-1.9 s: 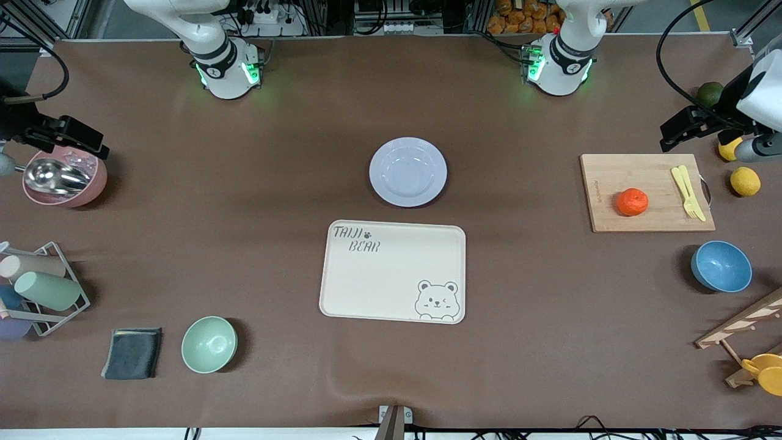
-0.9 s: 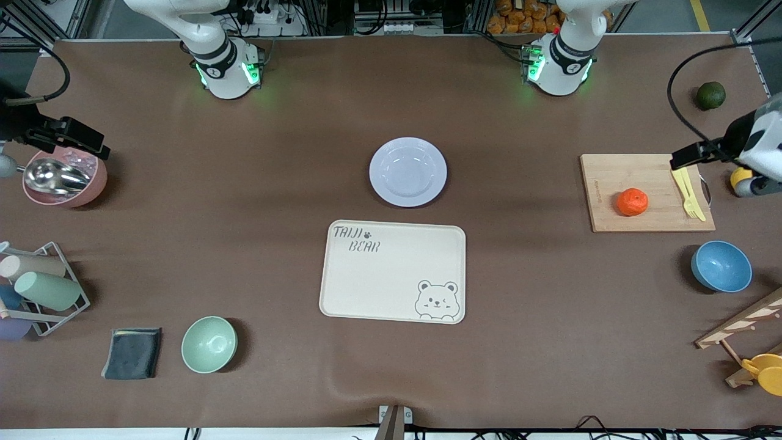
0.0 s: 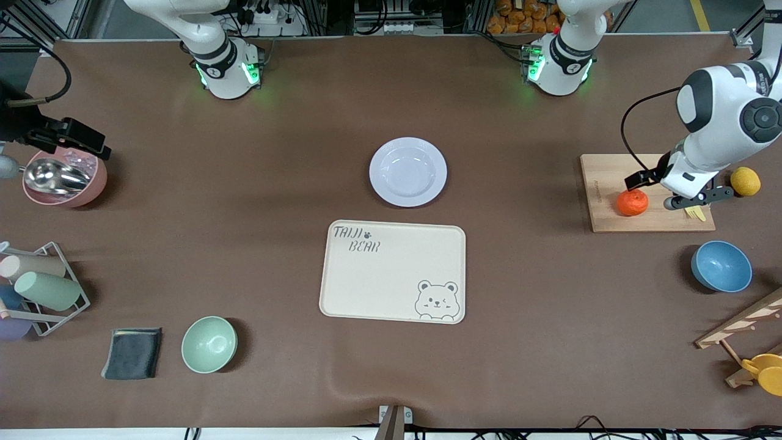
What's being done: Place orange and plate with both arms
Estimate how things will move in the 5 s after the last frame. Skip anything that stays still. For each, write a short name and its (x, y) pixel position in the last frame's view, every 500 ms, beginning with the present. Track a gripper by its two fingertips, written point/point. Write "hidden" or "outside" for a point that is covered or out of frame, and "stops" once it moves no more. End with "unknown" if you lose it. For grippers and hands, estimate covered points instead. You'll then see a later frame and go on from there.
orange: (632, 202) (632, 202) (631, 203) (631, 203) (633, 203) (630, 205) (622, 209) (560, 202) hidden (415, 153) (413, 164)
robot's left gripper: (631, 189)/(665, 181) (624, 199)/(656, 192) (618, 202)/(649, 196) (617, 203)/(649, 198) (622, 205)/(653, 199) (624, 207)/(647, 203) (613, 210)/(639, 208) (549, 204)/(576, 205) (470, 177)/(496, 176) (415, 154)/(438, 149) (397, 163)/(419, 158)

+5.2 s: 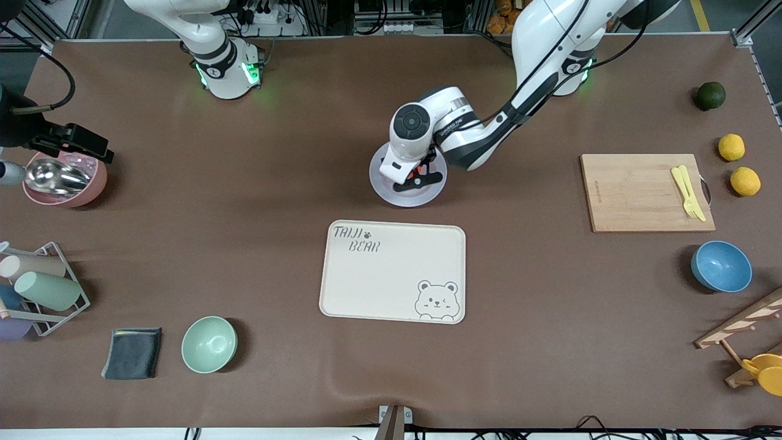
robot's left gripper: (396, 168)/(418, 163) (390, 175)/(420, 168) (416, 194)/(449, 182) (474, 224)/(513, 210) (553, 235)/(597, 226) (675, 197)/(722, 190) (691, 168)/(739, 162) (692, 166)/(743, 159) (691, 166)/(741, 160) stops
robot's right gripper: (61, 153)/(110, 158) (63, 155)/(112, 160) (81, 155)/(128, 159) (129, 169)/(164, 172) (183, 177)/(209, 182) (227, 189)/(247, 192) (274, 196)/(291, 196) (305, 195)/(320, 193) (337, 190)/(353, 186) (354, 183)/(369, 180) (364, 181)/(377, 178)

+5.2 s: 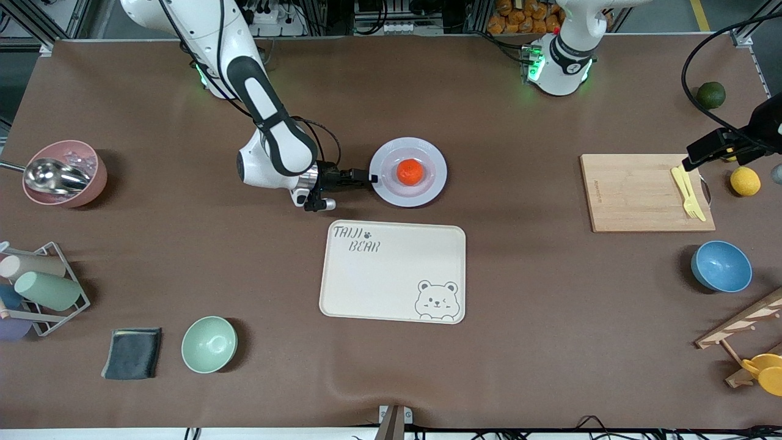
orange: (411, 172) (411, 172) (411, 172) (412, 178) (418, 185) (427, 187) (430, 185) (423, 209) (415, 235) (407, 257) (404, 268)
pale lavender plate: (408, 171) (408, 171) (408, 171) (409, 172) (413, 174) (416, 177) (419, 174) (412, 199) (403, 226) (396, 248) (392, 260)
robot's right gripper: (364, 181)/(377, 178) (366, 179)/(378, 177) (374, 176)/(382, 173) (373, 175)/(377, 173) (378, 175)/(378, 175) (383, 178)/(383, 178) (385, 174)/(386, 174) (375, 190)/(375, 190) (362, 223)/(362, 223) (361, 241)/(361, 241) (356, 254)/(356, 254)

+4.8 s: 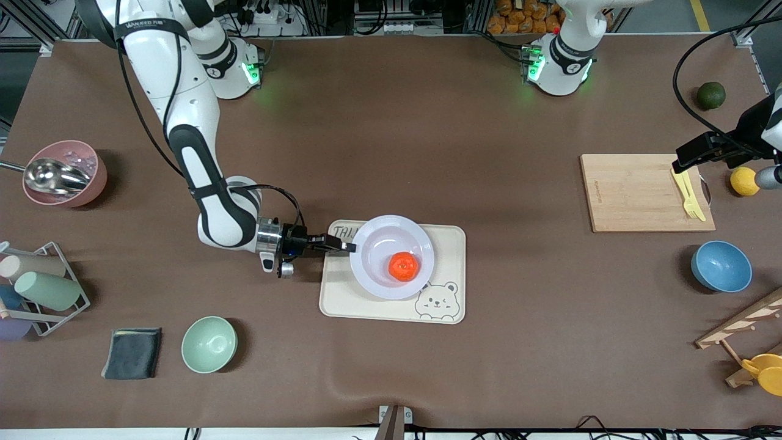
robot's left gripper: (677, 169)/(726, 164) (676, 169)/(726, 164) (677, 169)/(726, 164) (677, 169)/(726, 164) (678, 169)/(728, 164) (681, 168)/(731, 163) (681, 167)/(731, 162) (671, 165)/(721, 161) (658, 162)/(709, 160) stops
robot's right gripper: (356, 249)/(356, 249) (356, 256)/(358, 255) (338, 259)/(347, 255) (329, 259)/(341, 257) (297, 249)/(314, 248) (251, 237)/(270, 233) (193, 216)/(222, 208) (124, 203)/(162, 193) (60, 156)/(109, 147) (47, 147)/(98, 140) (43, 145)/(94, 140)

